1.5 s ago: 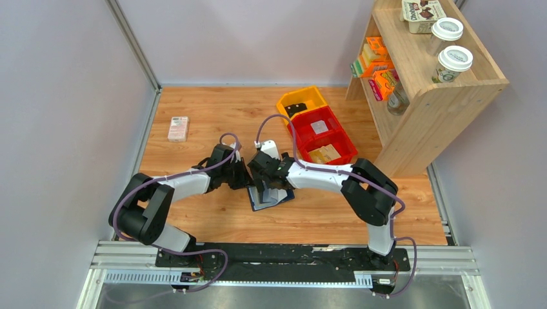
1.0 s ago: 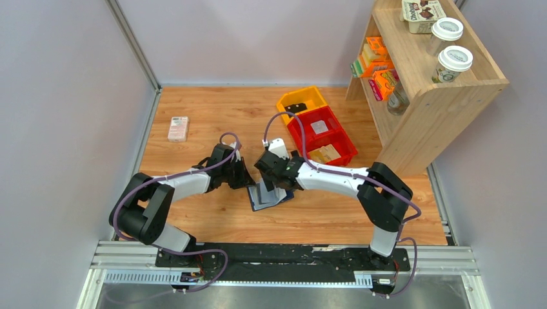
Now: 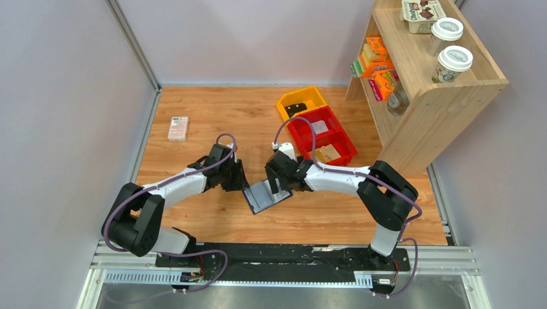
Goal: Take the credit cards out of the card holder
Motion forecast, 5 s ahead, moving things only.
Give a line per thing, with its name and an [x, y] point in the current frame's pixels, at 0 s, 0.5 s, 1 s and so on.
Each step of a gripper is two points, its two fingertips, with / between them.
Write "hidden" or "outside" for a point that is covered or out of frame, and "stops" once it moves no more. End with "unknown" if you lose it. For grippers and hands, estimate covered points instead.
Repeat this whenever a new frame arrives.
robot's left gripper: [243, 188]/[250, 187] [246, 184]/[257, 182] [253, 184]/[262, 183] [256, 184]/[264, 183] [258, 183]/[263, 183] [258, 183]/[266, 182] [261, 183]/[269, 181] [269, 184]/[276, 181] [272, 181]/[279, 178] [274, 183]/[281, 179] [278, 183]/[285, 179]
robot's right gripper: [277, 187]/[298, 180] [276, 187]/[297, 181] [276, 187]/[297, 181] [275, 188]/[297, 181] [275, 188]/[296, 182] [275, 186]/[296, 181] [276, 183]/[298, 177] [275, 184]/[283, 180] [264, 198]/[269, 195] [284, 192]/[290, 191] [282, 189]/[282, 189]

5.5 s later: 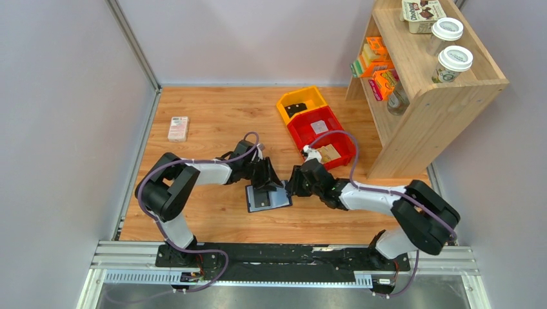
robot's left gripper: [276, 190]/[283, 186] [276, 189]/[283, 186] [274, 189]/[281, 186] [271, 188]/[279, 186] [272, 187]/[281, 186] [272, 185]/[281, 186] [278, 184]/[288, 186] [282, 178]/[290, 178] [249, 181]/[256, 179] [253, 191]/[259, 190] [254, 194]/[257, 194]
robot's right gripper: [286, 187]/[292, 187] [287, 188]/[293, 188] [284, 188]/[296, 188] [296, 189]/[310, 188] [293, 177]/[308, 176] [282, 185]/[291, 183] [295, 177]/[303, 176] [296, 180]/[302, 179] [264, 181]/[269, 180] [268, 190]/[275, 190] [265, 189]/[270, 189]

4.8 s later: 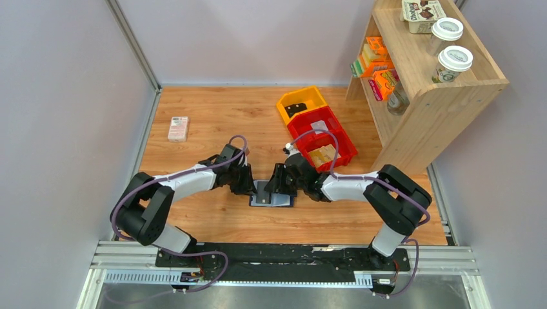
black credit card: [264, 193] [262, 191] [261, 190] [261, 190] [262, 191] [263, 191] [264, 192] [267, 191] [270, 191] [274, 189] [277, 179]
robot's right gripper: [265, 189]/[271, 189] [265, 186]/[267, 186] [259, 186]/[260, 186] [256, 187]/[257, 187] [261, 187]/[261, 187] [261, 187]/[262, 188] [263, 189]/[264, 189] [267, 189]/[267, 189] [269, 190]/[269, 190] [278, 188]/[278, 188] [284, 184]/[284, 184]

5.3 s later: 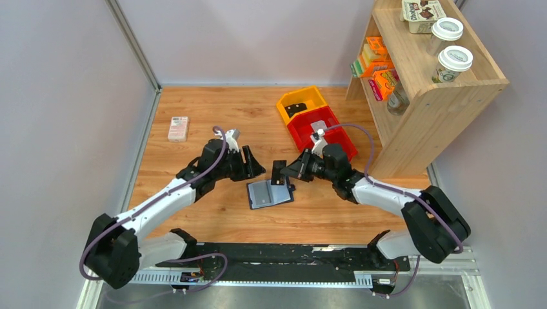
black credit card: [279, 172] [282, 163] [285, 153] [285, 149] [282, 151] [275, 168] [271, 173] [274, 161] [283, 134] [292, 108] [292, 101]
robot's left gripper: [253, 172]/[265, 170] [262, 157]/[270, 153] [274, 157]/[277, 155] [279, 156]/[279, 156] [273, 152]/[273, 152] [263, 170]/[263, 170] [262, 176]/[262, 176] [258, 164]/[260, 174] [196, 145]/[220, 153] [185, 155]/[209, 154] [186, 156]/[210, 155]
robot's right gripper: [281, 171]/[281, 171] [288, 157]/[288, 157] [288, 152]/[288, 152] [287, 152]/[288, 153] [300, 150]/[315, 139] [290, 171]/[295, 150] [276, 176]/[276, 164] [275, 171]/[275, 171] [287, 122]/[287, 122] [296, 106]/[296, 106] [295, 98]/[295, 98]

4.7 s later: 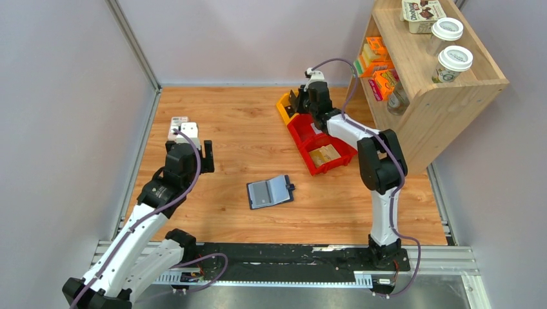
robot's left gripper: [185, 155]/[209, 154] [187, 156]/[210, 155] [187, 156]/[211, 156] [194, 157]/[217, 157] [193, 164]/[216, 164] [192, 169]/[215, 169] [201, 172]/[222, 172] [219, 179]/[237, 178] [244, 187]/[248, 186] [250, 192]/[253, 191] [250, 192]/[254, 191]
robot's right gripper: [296, 100]/[296, 100] [294, 102]/[294, 102] [291, 103]/[298, 103] [283, 103]/[303, 101] [260, 175]/[280, 164] [256, 201]/[273, 191] [258, 202]/[272, 194] [261, 198]/[266, 195] [260, 198]/[265, 196] [263, 195]/[269, 192] [285, 184]/[296, 178]

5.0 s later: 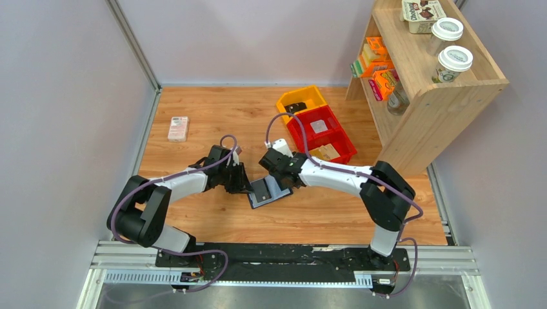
robot's right gripper: [288, 182]/[300, 176] [266, 174]/[274, 170] [263, 186]/[271, 185] [260, 188]/[266, 187] [262, 189]/[267, 188] [261, 189]/[266, 189] [259, 190]/[263, 190] [259, 191]/[262, 190] [256, 190]/[259, 190] [254, 192]/[257, 192] [251, 193]/[254, 194]

